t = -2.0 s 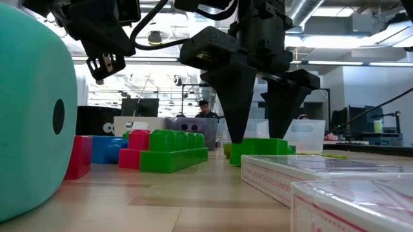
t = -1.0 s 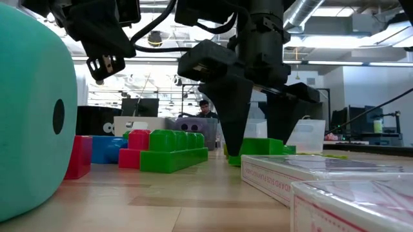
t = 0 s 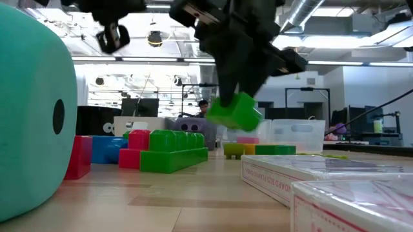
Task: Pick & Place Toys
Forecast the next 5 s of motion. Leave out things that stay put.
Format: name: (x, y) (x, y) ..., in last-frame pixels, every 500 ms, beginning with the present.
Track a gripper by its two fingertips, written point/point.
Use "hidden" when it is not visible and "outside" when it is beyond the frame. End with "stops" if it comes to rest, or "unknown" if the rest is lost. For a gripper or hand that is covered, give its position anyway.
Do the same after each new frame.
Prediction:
small green toy block: (234, 111) (181, 37) (169, 12) (167, 10) (165, 9) (162, 10) (162, 13) (163, 43) (163, 71) hidden hidden
robot's left gripper: outside outside (127, 5)/outside (142, 25)/outside (152, 20)/outside (154, 15)/outside (161, 17)/outside (167, 50)/(172, 33) (158, 71)/(162, 63) (132, 84)/(137, 81) (134, 85)/(144, 73)
robot's right gripper: (225, 105)/(236, 109) (179, 27)/(186, 35) (168, 4)/(175, 13) (166, 0)/(172, 10) (165, 0)/(171, 10) outside/(163, 7) outside/(165, 7) outside outside outside outside

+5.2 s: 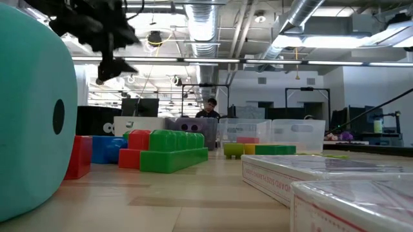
blue toy block: (108, 150) (108, 150) (108, 150) (116, 150) (130, 151) (130, 151) (126, 151) (130, 121) (134, 92) (137, 62) hidden
long green toy block: (174, 151) (174, 151) (174, 151) (182, 152) (194, 152) stops
red toy block: (140, 150) (140, 150) (140, 150) (149, 150) (164, 151) stops
robot's left gripper: (137, 66)/(139, 37) (113, 44)/(85, 8) (108, 77)/(63, 58) (114, 136)/(71, 136) (136, 123)/(103, 122) (133, 133)/(98, 133) (125, 146)/(95, 146) (136, 108)/(129, 103) (141, 46)/(144, 43) (134, 63)/(138, 63) (133, 78)/(148, 75)

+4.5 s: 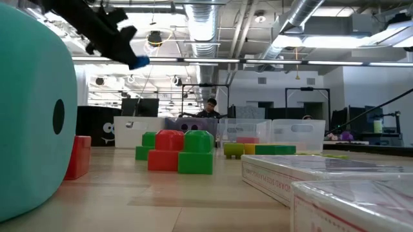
robot's left gripper: (134, 63)/(138, 63) (133, 78)/(148, 75) (158, 64)/(166, 41) (155, 52)/(156, 19) (114, 91)/(113, 57) stops
robot's right gripper: outside outside outside outside outside (243, 29)/(254, 48) (266, 25)/(270, 32) (313, 100)/(309, 104) (308, 121)/(301, 122) (304, 122)/(297, 123) (297, 119)/(287, 119)

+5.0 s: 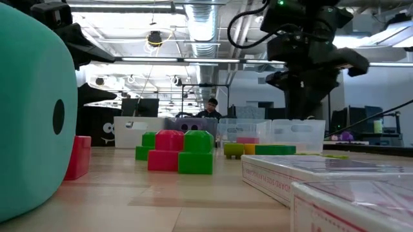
yellow toy block: (263, 151) (263, 151) (263, 151) (263, 151) (263, 151) (263, 151) (263, 151) (263, 151) (265, 148) (248, 113) (203, 39)
robot's right gripper: (297, 119)/(287, 119) (289, 140)/(280, 140) (261, 136)/(252, 135) (269, 137)/(253, 136) (276, 152)/(261, 150) (277, 162)/(262, 159) (273, 160)/(259, 157) (268, 159)/(254, 156) (262, 158)/(256, 157) (242, 116)/(240, 117) (184, 27)/(190, 34)

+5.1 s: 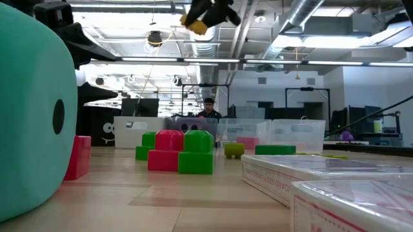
long green toy block: (196, 152) (196, 152) (196, 152) (196, 152) (196, 152) (196, 152) (196, 152) (196, 152) (196, 152) (204, 152) (242, 150)
yellow toy block: (194, 24) (224, 49) (238, 78) hidden hidden hidden hidden hidden hidden hidden hidden
large teal die: (19, 113) (19, 113) (19, 113) (19, 113) (19, 113) (19, 113) (19, 113) (25, 113) (32, 114) (61, 117) (176, 129)
long red toy block: (39, 158) (39, 158) (39, 158) (39, 158) (39, 158) (39, 158) (39, 158) hidden hidden hidden (48, 155)
robot's left gripper: (116, 89)/(116, 55) (125, 60)/(123, 23) (127, 27)/outside (127, 28)/outside (131, 15)/outside outside outside outside outside outside (167, 116)/(167, 116)
robot's right gripper: (187, 27)/(195, 33) (220, 52)/(228, 53) (231, 83)/(239, 82) (230, 93)/(243, 91) (198, 43)/(209, 49) (208, 3)/(224, 16) outside outside outside outside outside

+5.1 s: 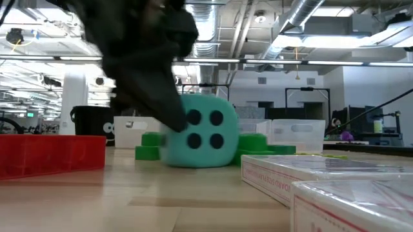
large teal die: (199, 131) (203, 131) (207, 132) stops
robot's left gripper: (183, 120)/(183, 120) (175, 31)/(175, 31) outside outside outside outside outside outside outside outside (216, 1)/(216, 1)
robot's right gripper: outside outside (246, 32)/(255, 56) (275, 40)/(269, 59) (273, 54)/(257, 69) (279, 77)/(266, 90) (285, 87)/(272, 98) (286, 79)/(266, 96) (273, 65)/(251, 79) (265, 119)/(243, 124) (259, 120)/(235, 120)

